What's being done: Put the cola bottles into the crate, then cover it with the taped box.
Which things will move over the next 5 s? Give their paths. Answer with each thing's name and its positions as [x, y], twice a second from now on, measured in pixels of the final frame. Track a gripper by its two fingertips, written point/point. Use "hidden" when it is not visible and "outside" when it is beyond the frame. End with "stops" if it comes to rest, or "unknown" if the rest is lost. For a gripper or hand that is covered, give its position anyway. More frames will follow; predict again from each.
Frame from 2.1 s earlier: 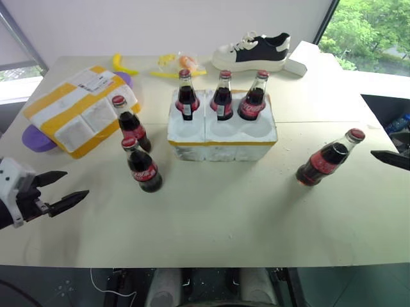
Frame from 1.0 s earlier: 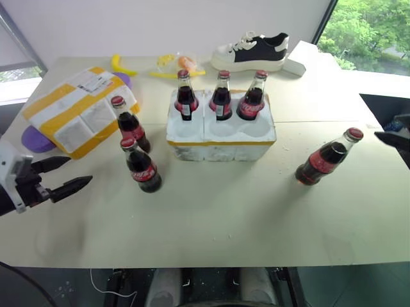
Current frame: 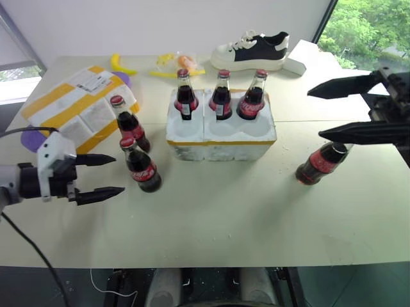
glass cola bottle: [142, 168] [143, 163] [144, 157] [158, 142] [219, 98] [236, 98] [236, 113] [231, 120] stops
glass cola bottle: [131, 126] [133, 126] [134, 125] [136, 125] [139, 124] stops
left gripper: [117, 159]/[125, 189] [132, 155]/[142, 182] [143, 151]/[153, 175] [165, 138]/[176, 161] [228, 100]/[236, 118] [242, 101]/[250, 116] [235, 113]/[245, 130] [217, 88]/[235, 107] [124, 130]/[145, 149] [110, 129]/[135, 142] [123, 119]/[146, 131]
right gripper: [307, 94]/[318, 134] [307, 92]/[316, 130] [306, 93]/[313, 129] [307, 94]/[311, 128] [310, 95]/[310, 129] [311, 98]/[308, 130] [313, 96]/[308, 129] [304, 102]/[299, 134] [297, 105]/[294, 134] [291, 100]/[289, 129] [293, 101]/[288, 130]

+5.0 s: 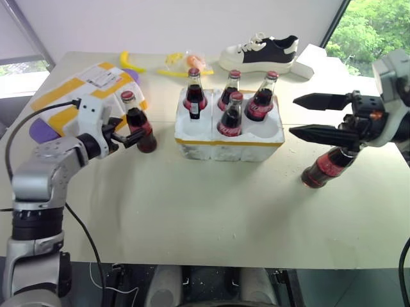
glass cola bottle: [140, 124] [140, 124] [148, 90] [164, 65] [192, 106] [193, 119] [196, 119] stops
glass cola bottle: [334, 162] [334, 162] [334, 162] [334, 162] [334, 162] [334, 163] [336, 164] [339, 165] [339, 165] [339, 165] [344, 152]
left gripper: [123, 119]/[146, 131] [136, 120]/[157, 130] [154, 91]/[170, 104] [174, 71]/[188, 87] [198, 106]/[206, 125] [189, 108]/[195, 133] [160, 108]/[162, 138] [184, 128]/[186, 158] [189, 121]/[194, 151] [193, 117]/[199, 148] [196, 118]/[202, 149]
right gripper: [293, 101]/[288, 130] [293, 99]/[290, 128] [293, 98]/[289, 127] [295, 100]/[290, 128] [300, 106]/[293, 134] [303, 107]/[294, 135] [313, 125]/[301, 154] [327, 176]/[307, 193] [351, 171]/[324, 180] [348, 165]/[323, 169] [334, 147]/[315, 148]

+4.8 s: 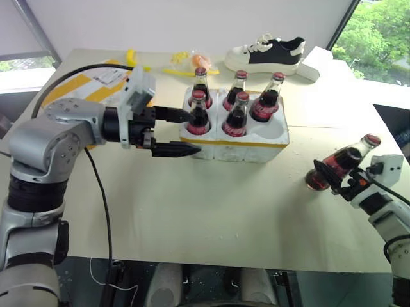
glass cola bottle: [340, 164] [349, 133] [291, 104] [272, 95] [274, 108] [266, 122] stops
white foam box with yellow tape: [94, 104] [87, 106] [87, 106] [87, 106] [87, 106] [87, 106] [87, 106] [86, 105] [84, 103] [82, 100] [115, 95]
left gripper: [195, 118]/[202, 149] [196, 118]/[202, 150] [189, 117]/[199, 149] [186, 114]/[197, 146] [184, 114]/[195, 145] [183, 113]/[194, 145] [65, 115]/[113, 156] [14, 123]/[63, 159] [27, 119]/[58, 144] [40, 116]/[53, 130] [69, 104]/[77, 115]
right gripper: [334, 158]/[314, 160] [333, 130]/[317, 131] [279, 105]/[262, 111] [261, 100]/[246, 107] [265, 109]/[250, 117] [272, 109]/[248, 124] [294, 91]/[280, 118] [301, 81]/[294, 117] [305, 83]/[297, 120] [309, 85]/[300, 123] [313, 87]/[303, 125]

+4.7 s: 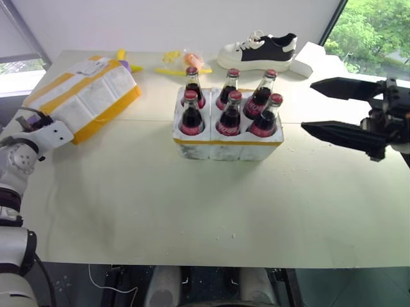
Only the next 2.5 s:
white foam box with yellow tape: [82, 100] [137, 92] [192, 83] [237, 80] [236, 89] [236, 98]
left gripper: [42, 116]/[53, 127] [86, 95]/[93, 107] [131, 75]/[134, 88] [167, 61]/[168, 75] [135, 77]/[137, 95] [102, 93]/[106, 114]
right gripper: [310, 86]/[301, 125] [315, 88]/[304, 125] [320, 91]/[307, 125] [325, 93]/[310, 125] [326, 99]/[312, 129] [327, 106]/[314, 133]

